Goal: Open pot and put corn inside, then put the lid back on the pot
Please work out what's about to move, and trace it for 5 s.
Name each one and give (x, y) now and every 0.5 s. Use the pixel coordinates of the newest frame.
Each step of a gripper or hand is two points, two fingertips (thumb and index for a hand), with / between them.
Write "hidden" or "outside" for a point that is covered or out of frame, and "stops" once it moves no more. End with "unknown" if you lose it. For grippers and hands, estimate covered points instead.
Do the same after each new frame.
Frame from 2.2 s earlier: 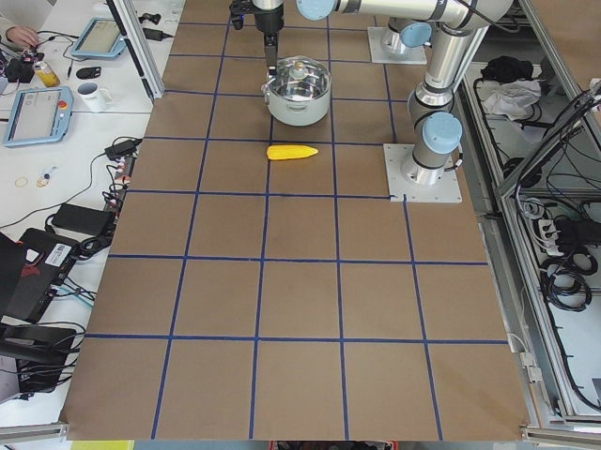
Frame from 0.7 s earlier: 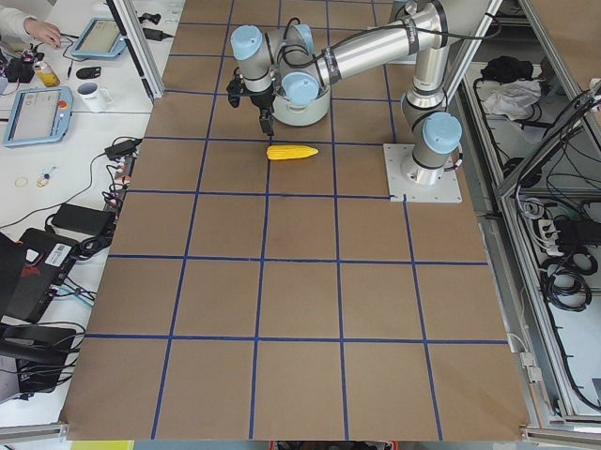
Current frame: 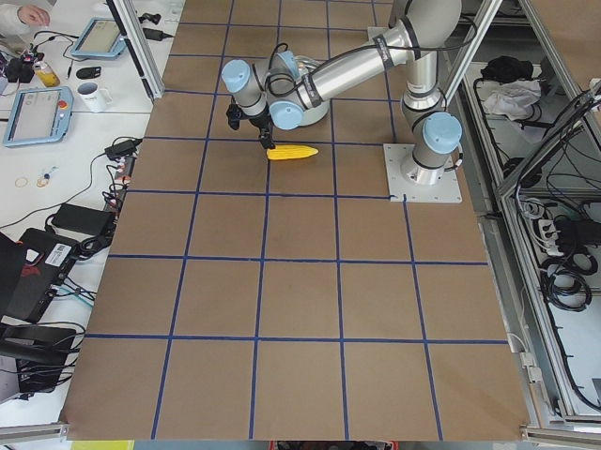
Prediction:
yellow corn cob: (291, 152) (291, 152) (291, 152) (291, 150) (293, 146) (296, 134) (297, 122) (298, 107) (300, 90) (301, 78) (300, 78)
human hand: (46, 17)/(45, 25) (51, 18)/(51, 26) (55, 19)/(57, 26) (58, 20)/(61, 26) (58, 20)/(60, 27) (58, 20)/(60, 27) (58, 20)/(60, 27) (58, 20)/(61, 27) (59, 20)/(61, 27) (59, 20)/(62, 27) outside
robot's left gripper: (274, 148)/(273, 127) (277, 156)/(276, 135) (284, 158)/(282, 138) (286, 159)/(284, 141) (285, 150)/(284, 141) (289, 140)/(289, 132) (290, 123)/(289, 116) (291, 119)/(290, 112) (292, 102)/(290, 95) (295, 71)/(294, 65) (297, 69)/(297, 63)
robot's right gripper: outside (289, 5)/outside (285, 51)/(289, 38) (290, 71)/(293, 57) (293, 74)/(295, 64) (296, 74)/(297, 65) (296, 72)/(297, 63) (294, 41)/(295, 33) outside outside outside

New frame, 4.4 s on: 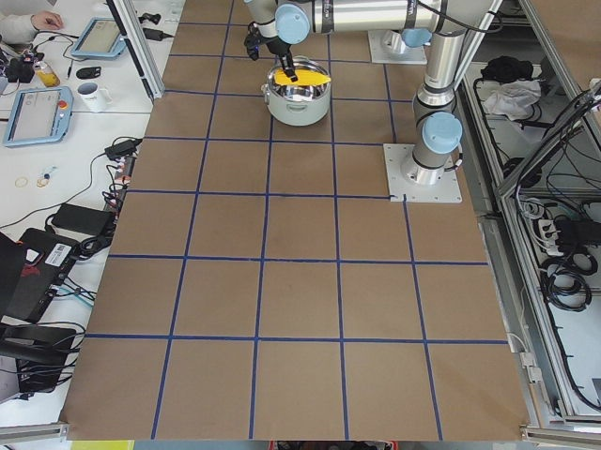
yellow corn cob: (301, 78) (300, 78) (299, 79) (298, 84) (298, 93) stops
human hand: (59, 20)/(62, 27) outside outside outside outside outside outside (25, 3)/(22, 7) (46, 12)/(46, 18) (57, 16)/(59, 23) (58, 16)/(60, 23)
robot's left gripper: (295, 78)/(294, 72) (297, 66)/(296, 60) (293, 80)/(293, 74) (293, 85)/(292, 79) (293, 85)/(291, 68) (280, 84)/(278, 67) (268, 86)/(270, 69) stops
robot's right gripper: outside outside outside outside outside outside outside outside outside (299, 2)/outside (296, 42)/(298, 34)

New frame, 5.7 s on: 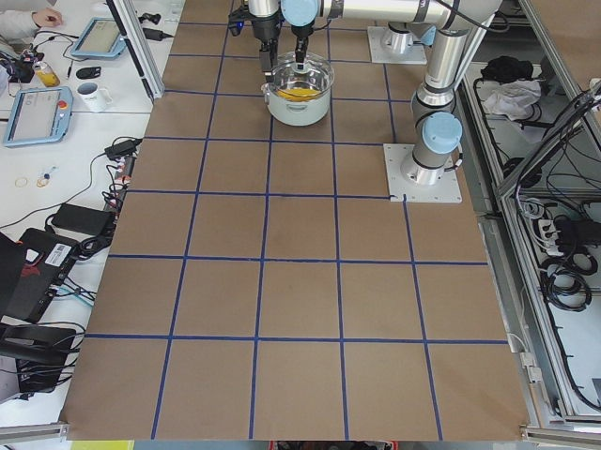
robot's right gripper: (299, 67)/(301, 59) (298, 68)/(300, 59) (297, 68)/(299, 60) (298, 70)/(299, 62) (295, 72)/(297, 64) (296, 73)/(298, 65) (296, 73)/(298, 65) (297, 75)/(299, 66) (297, 74)/(299, 63) (288, 47)/(292, 33) outside

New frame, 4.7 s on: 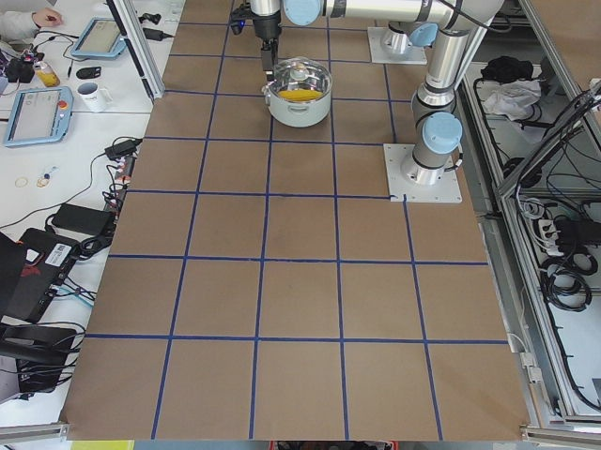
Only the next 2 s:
robot's left gripper: (271, 81)/(274, 66) (266, 78)/(268, 63) (266, 73)/(269, 55) stops
robot's right gripper: (289, 19)/(292, 5) outside stops

